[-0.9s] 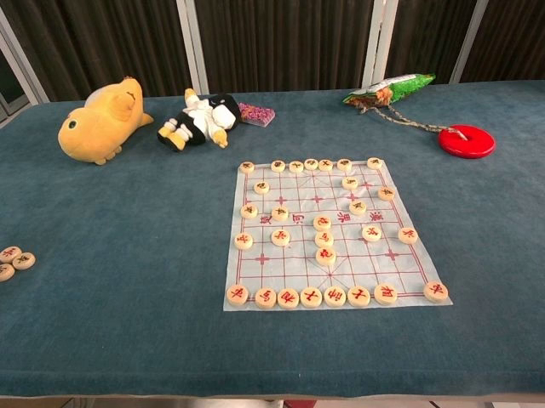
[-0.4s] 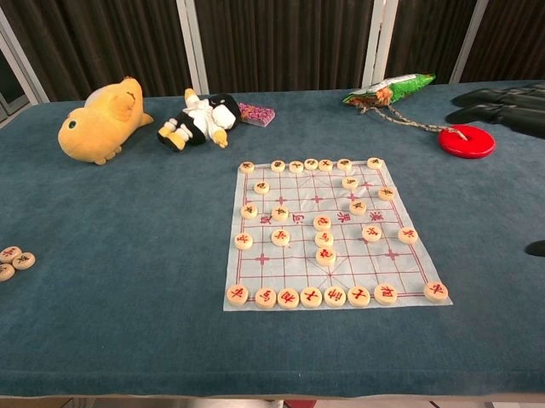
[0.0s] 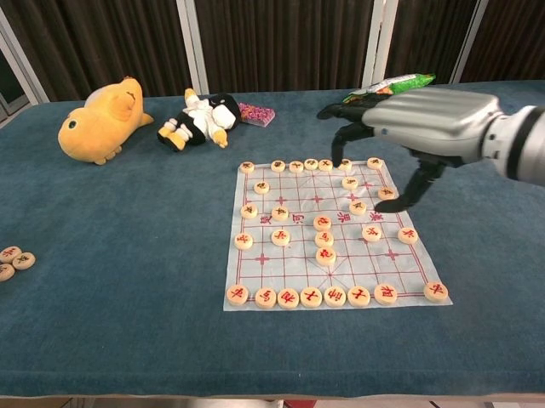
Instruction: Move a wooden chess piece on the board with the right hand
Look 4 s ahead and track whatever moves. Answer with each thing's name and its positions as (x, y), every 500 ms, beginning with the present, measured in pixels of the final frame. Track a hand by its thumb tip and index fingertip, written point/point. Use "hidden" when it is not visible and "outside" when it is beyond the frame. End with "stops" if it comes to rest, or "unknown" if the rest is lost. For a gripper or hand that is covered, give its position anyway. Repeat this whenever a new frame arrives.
wooden chess piece with red horse character: (324, 239) (324, 239) (324, 239) (322, 238) (324, 237) (333, 234) (363, 244) (372, 251) (370, 253)
right robot hand: (376, 208)/(336, 163) (345, 227)/(319, 201) (340, 240)/(318, 220) (331, 246)/(314, 230) (330, 247)/(315, 232) (339, 244)/(324, 229) (369, 255)/(354, 238) (380, 261)/(359, 241) (398, 231)/(356, 181)

